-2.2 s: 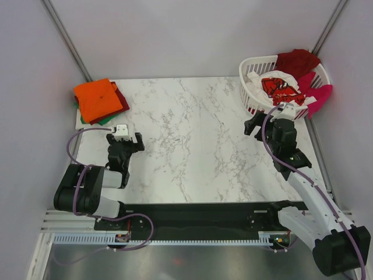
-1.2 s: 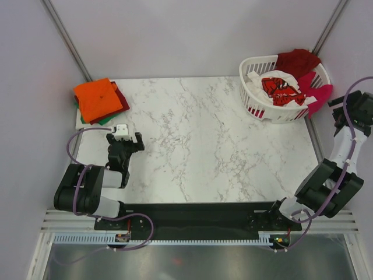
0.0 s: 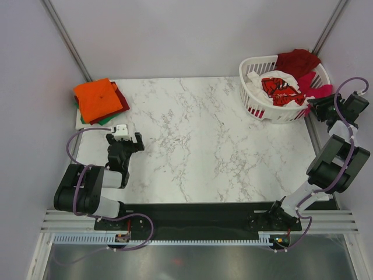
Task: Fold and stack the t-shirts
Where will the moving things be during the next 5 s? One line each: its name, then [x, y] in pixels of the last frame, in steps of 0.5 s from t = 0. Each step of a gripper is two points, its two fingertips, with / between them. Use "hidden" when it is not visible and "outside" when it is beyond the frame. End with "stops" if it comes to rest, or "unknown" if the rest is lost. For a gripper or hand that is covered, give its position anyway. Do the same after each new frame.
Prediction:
crimson t-shirt: [312, 91] [313, 92] [314, 95] [315, 96] [315, 95] [314, 93] [314, 90] [306, 80] [294, 57] [303, 113] [275, 174]
white t-shirt with red print: [277, 89] [278, 90] [278, 92] [278, 92] [278, 91] [277, 90] [276, 89] [269, 88] [245, 97] [237, 105] [237, 105]
robot's left gripper: [122, 135]/[140, 134] [122, 135]/[140, 134] [122, 135]/[140, 134] [122, 135]/[140, 134] [122, 135]/[140, 134] [122, 135]/[140, 134] [122, 135]/[140, 134] [121, 135]/[140, 134] [119, 100]/[138, 98] [142, 89]/[155, 88] [146, 103]/[157, 102]
robot's right gripper: [310, 101]/[312, 108] [310, 107]/[311, 109] [313, 107]/[317, 116] [306, 119]/[311, 134] [304, 113]/[306, 124] [306, 112]/[306, 112] [309, 112]/[309, 112] [325, 57]/[325, 57] outside outside [340, 47]/[340, 47]

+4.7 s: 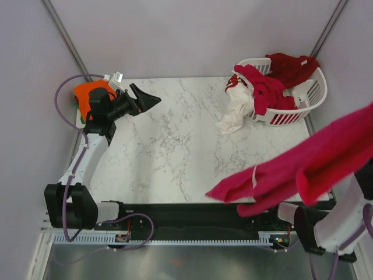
crimson t-shirt: [306, 167] [252, 180] [226, 191] stops
white t-shirt with red print: [237, 105] [237, 105] [237, 105] [237, 105] [237, 105] [237, 104] [247, 90] [265, 76] [272, 89] [275, 90] [275, 90]
robot's left gripper: [150, 102]/[160, 99] [143, 106]/[155, 107] [128, 118]/[145, 119] [130, 135]/[147, 134] [132, 136]/[149, 135] [134, 137]/[150, 135] [134, 137]/[150, 136] [135, 137]/[151, 136] [154, 147]/[171, 148] [147, 159]/[162, 156] [152, 166]/[163, 164]
robot's right gripper: outside [223, 51]/[223, 51] [171, 129]/[188, 119] [217, 116]/[236, 114] [226, 119]/[244, 117] [238, 114]/[239, 114] [239, 79]/[239, 79] [305, 61]/[317, 66] [267, 63]/[290, 70] [237, 119]/[257, 121] [238, 127]/[258, 128]

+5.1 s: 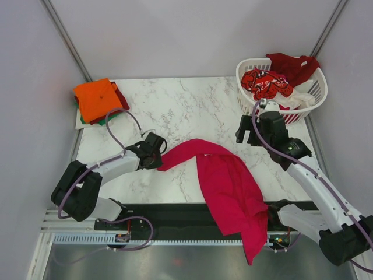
crimson t-shirt: [226, 191] [217, 194] [207, 197] [203, 197] stops
robot's left gripper: [158, 164]/[159, 164] [136, 142]/[136, 142] [117, 135]/[117, 135] [105, 138]/[105, 138] [107, 138]/[107, 138] [108, 138]/[108, 138] [110, 139]/[110, 139] [112, 139]/[112, 139] stops
robot's right gripper: [236, 134]/[256, 135] [211, 179]/[229, 176] [218, 174]/[237, 172] [221, 185]/[235, 183] [224, 198]/[232, 195] [229, 187]/[229, 187] [236, 154]/[255, 156] [228, 166]/[240, 168] [226, 190]/[235, 192] [229, 197]/[238, 198] [227, 195]/[234, 196]

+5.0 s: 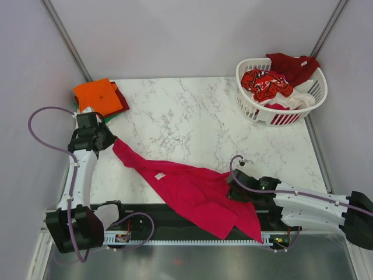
crimson t-shirt: [200, 195] [200, 195] [200, 195] [200, 195] [200, 195] [199, 190] [189, 169] [162, 162] [171, 168] [179, 141] [167, 139]
robot's left gripper: [115, 139]/[115, 139] [115, 139]/[115, 139] [115, 139]/[115, 139] [115, 139]/[115, 139] [115, 139]/[115, 139] [115, 138]/[115, 138] [100, 110]/[100, 110] [27, 143]/[27, 143] [64, 63]/[64, 63] [140, 114]/[156, 111] [122, 100]/[140, 96]
robot's right gripper: [227, 195]/[234, 196] [229, 195]/[236, 196] [228, 193]/[235, 194] [228, 193]/[234, 193] [227, 190]/[231, 190] [231, 192]/[231, 192] [238, 117]/[238, 117] [304, 123]/[304, 123] [264, 81]/[264, 81] [237, 93]/[255, 97] [209, 114]/[228, 115]

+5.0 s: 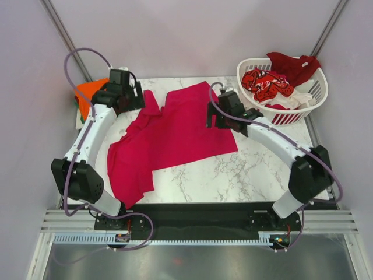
crimson t-shirt: [166, 139] [168, 140] [173, 144] [179, 147] [179, 147] [179, 147] [179, 147] [179, 147] [179, 145] [178, 144] [177, 143]
robot's left gripper: [124, 109]/[142, 105] [128, 134]/[144, 131] [126, 137]/[143, 133] [141, 132]/[154, 130] [140, 115]/[150, 114] [141, 114]/[150, 112] [145, 114]/[150, 112] [148, 111]/[148, 111] [159, 81]/[159, 81] [166, 91]/[181, 87] [144, 103]/[159, 98]
robot's right gripper: [207, 123]/[225, 124] [210, 142]/[221, 143] [229, 162]/[243, 167] [222, 148]/[237, 152] [205, 157]/[220, 157] [206, 162]/[221, 160] [207, 165]/[222, 164] [208, 167]/[223, 166] [208, 168]/[223, 166] [208, 167]/[222, 166] [201, 163]/[215, 161]

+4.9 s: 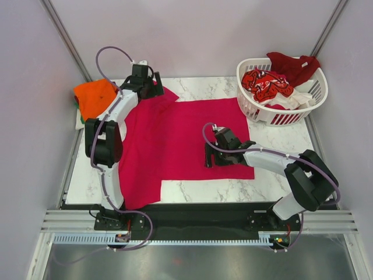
crimson t-shirt: [177, 143] [178, 144] [181, 148] [183, 150] [183, 151] [180, 143] [177, 135] stops
robot's left gripper: [147, 97]/[162, 93] [143, 110]/[159, 106] [139, 112]/[154, 107] [134, 111]/[150, 105] [140, 122]/[157, 117] [150, 138]/[166, 133] [143, 123]/[157, 116] [134, 120]/[151, 112] [131, 181]/[141, 168] [132, 190]/[145, 177] [137, 188]/[144, 182]
robot's right gripper: [205, 165]/[219, 163] [197, 164]/[210, 162] [209, 171]/[224, 171] [210, 170]/[226, 170] [212, 135]/[228, 136] [208, 132]/[224, 133] [201, 115]/[216, 116] [205, 117]/[221, 118] [202, 151]/[218, 149] [205, 155]/[221, 154] [218, 154]/[235, 155]

